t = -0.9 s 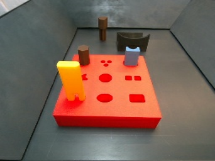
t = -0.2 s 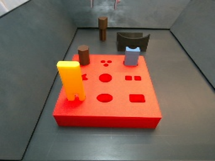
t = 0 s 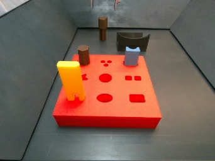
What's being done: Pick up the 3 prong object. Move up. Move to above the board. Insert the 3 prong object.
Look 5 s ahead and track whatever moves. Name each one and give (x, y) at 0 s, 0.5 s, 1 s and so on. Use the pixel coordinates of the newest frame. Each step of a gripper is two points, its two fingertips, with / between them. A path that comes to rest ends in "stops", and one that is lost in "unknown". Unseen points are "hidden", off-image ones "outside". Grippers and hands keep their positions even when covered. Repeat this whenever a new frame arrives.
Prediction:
brown three-prong peg: (103, 29) (103, 29) (103, 29) (102, 28) (102, 28) (101, 27) (101, 20) hidden hidden hidden hidden
gripper: (115, 10)/(95, 9) (114, 11)/(94, 10) (113, 14)/(94, 12) (112, 26)/(94, 23) (106, 29)/(98, 27) (107, 27)/(99, 26) (107, 22)/(99, 21) (107, 9)/(99, 9) outside outside outside

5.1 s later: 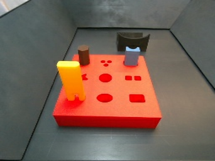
brown three-prong peg: hidden hidden hidden hidden hidden (98, 0) (94, 8) (91, 17) (98, 32) (102, 45) (104, 47)
gripper: outside outside outside outside outside outside outside (102, 17)/(84, 16) (107, 34)/(92, 32) (110, 49)/(98, 46) (111, 49)/(101, 45)

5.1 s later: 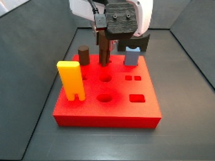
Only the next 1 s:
brown three-prong peg: (104, 47) (105, 53) (106, 57)
gripper: (112, 49)/(101, 45) (114, 51)/(104, 47) (113, 61)/(103, 57)

